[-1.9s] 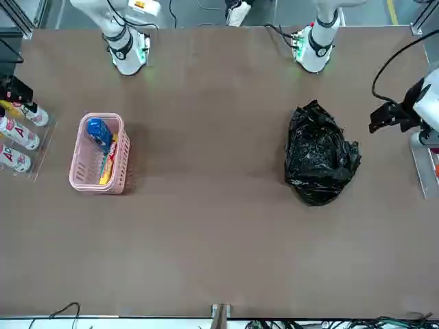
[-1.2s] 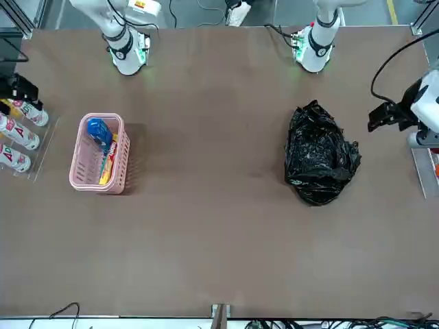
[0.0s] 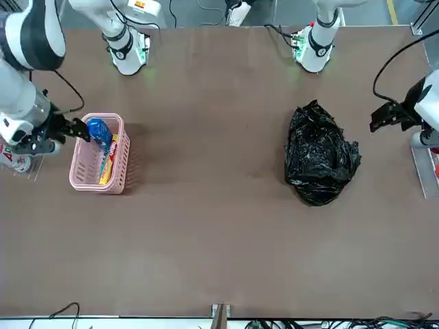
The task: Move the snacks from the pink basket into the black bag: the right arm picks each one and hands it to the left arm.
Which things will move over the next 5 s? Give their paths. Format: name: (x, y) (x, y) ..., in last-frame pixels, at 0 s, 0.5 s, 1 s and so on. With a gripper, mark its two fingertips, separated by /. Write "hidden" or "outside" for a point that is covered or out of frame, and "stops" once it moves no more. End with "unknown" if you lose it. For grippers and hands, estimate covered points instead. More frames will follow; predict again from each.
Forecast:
left gripper: (89, 141)/(64, 143) (97, 145)/(74, 148) (98, 144)/(76, 147) (100, 140)/(80, 144) (102, 131)/(84, 139) (102, 127)/(86, 136) (104, 127)/(88, 136) (105, 127)/(91, 136) (107, 128)/(94, 136) stops

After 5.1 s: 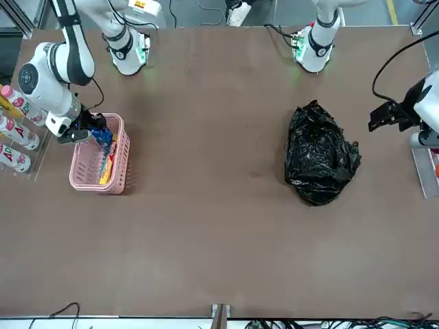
blue snack pack: (101, 135) (101, 134) (97, 132) (90, 126) (80, 121) (93, 115) (122, 119) (155, 122) (184, 122) (213, 121) (217, 123)
left gripper: (106, 127)/(96, 134) (105, 125)/(96, 132) (100, 122)/(90, 128) (91, 114)/(80, 122) (80, 108)/(69, 115) (90, 102)/(78, 108) (115, 106)/(106, 112) (147, 110)/(139, 117) (177, 108)/(169, 114) (207, 106)/(200, 112) (211, 109)/(204, 114)
right gripper: (370, 130)/(401, 131) (370, 130)/(401, 131) (370, 130)/(401, 131) (370, 130)/(401, 131) (369, 131)/(400, 131) (353, 137)/(377, 134) (321, 145)/(328, 126) (296, 143)/(300, 119) (270, 145)/(272, 121) (243, 147)/(244, 122) (241, 152)/(242, 118)

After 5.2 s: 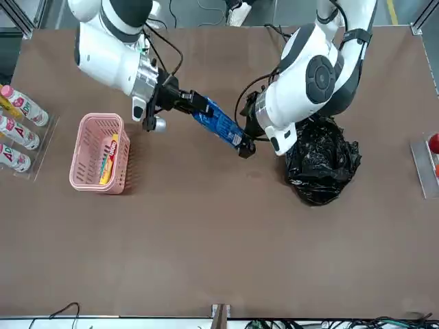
blue snack pack: (218, 123) (219, 121) (221, 119) (222, 117) (250, 126) (277, 128) (301, 128) (324, 127) (323, 135) (319, 143) (321, 148)
left gripper: (213, 110)/(206, 115) (215, 107)/(208, 113) (218, 105)/(211, 111) (221, 103)/(213, 110) (223, 106)/(208, 111) (201, 122)/(183, 128) (172, 141)/(153, 145) (143, 160)/(122, 162) (120, 158)/(100, 162) (99, 154)/(78, 159) (101, 146)/(81, 152)
right gripper: (240, 154)/(241, 117) (236, 147)/(238, 117) (233, 139)/(236, 117) (229, 132)/(233, 118) (256, 140)/(261, 127) (282, 142)/(288, 130) (305, 141)/(312, 130) (327, 138)/(333, 127) (326, 146)/(332, 135) (322, 153)/(329, 143) (332, 155)/(336, 138)

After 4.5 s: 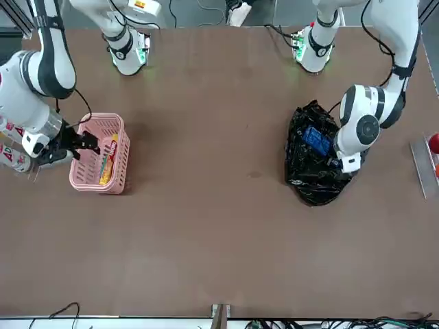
blue snack pack: (319, 143) (321, 148) (322, 151) stops
left gripper: (99, 154)/(78, 159) (101, 146)/(81, 152) (104, 141)/(85, 147) (108, 140)/(89, 146) (112, 141)/(94, 146) (115, 143)/(98, 149) (117, 145)/(102, 151) (118, 147)/(104, 153) stops
right gripper: (322, 153)/(329, 143) (332, 155)/(336, 138) (342, 149)/(351, 134) (357, 134)/(380, 126) (369, 124)/(401, 121) (368, 124)/(400, 122) (366, 123)/(398, 122) (365, 123)/(398, 122) (365, 122)/(398, 121) (368, 122)/(401, 121) (372, 123)/(404, 121)

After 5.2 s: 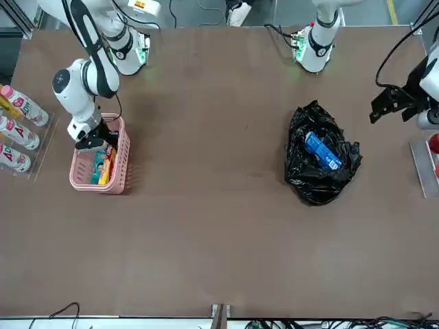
yellow wafer box: (109, 160) (110, 160) (109, 160) (107, 160) (106, 159) (105, 158) (104, 156) (103, 154) (100, 153) (99, 150) (98, 148)
left gripper: (117, 147)/(107, 151) (116, 149)/(108, 151) (114, 149)/(107, 152) (110, 148)/(103, 151) (106, 147)/(99, 150) (104, 146)/(96, 149) (104, 143)/(96, 147) (102, 141)/(93, 145) (98, 139)/(90, 143) (95, 135)/(87, 140) (93, 131)/(84, 137)
right gripper: (372, 123)/(404, 121) (373, 123)/(405, 121) (373, 123)/(405, 121) (373, 123)/(405, 122) (373, 124)/(404, 122) (372, 124)/(405, 122) (373, 124)/(405, 122) (372, 125)/(404, 123) (371, 126)/(402, 124) (370, 129)/(399, 126) (368, 133)/(397, 129)

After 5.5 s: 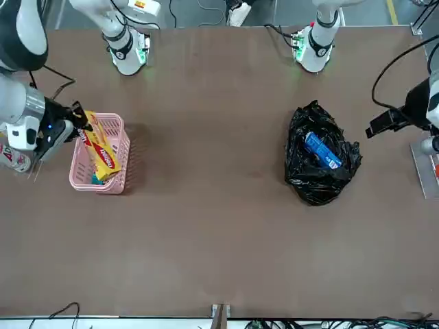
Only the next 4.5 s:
yellow wafer box: (98, 145) (129, 143) (170, 135) (213, 121) (235, 110) (244, 104) (246, 101) (250, 101) (252, 100) (259, 105)
left gripper: (91, 127)/(82, 134) (120, 123)/(110, 130) (160, 115)/(151, 123) (203, 103)/(195, 112) (224, 93)/(217, 102) (234, 87)/(228, 97) (236, 84)/(230, 95) (240, 83)/(235, 93) (243, 82)/(238, 93) (245, 73)/(233, 96)
right gripper: (367, 137)/(394, 131) (343, 147)/(358, 133) (319, 150)/(325, 130) (299, 144)/(303, 121) (281, 134)/(286, 112) (278, 130)/(283, 107) (272, 125)/(276, 100) (261, 112)/(267, 92) (263, 107)/(268, 93) (271, 112)/(276, 98)

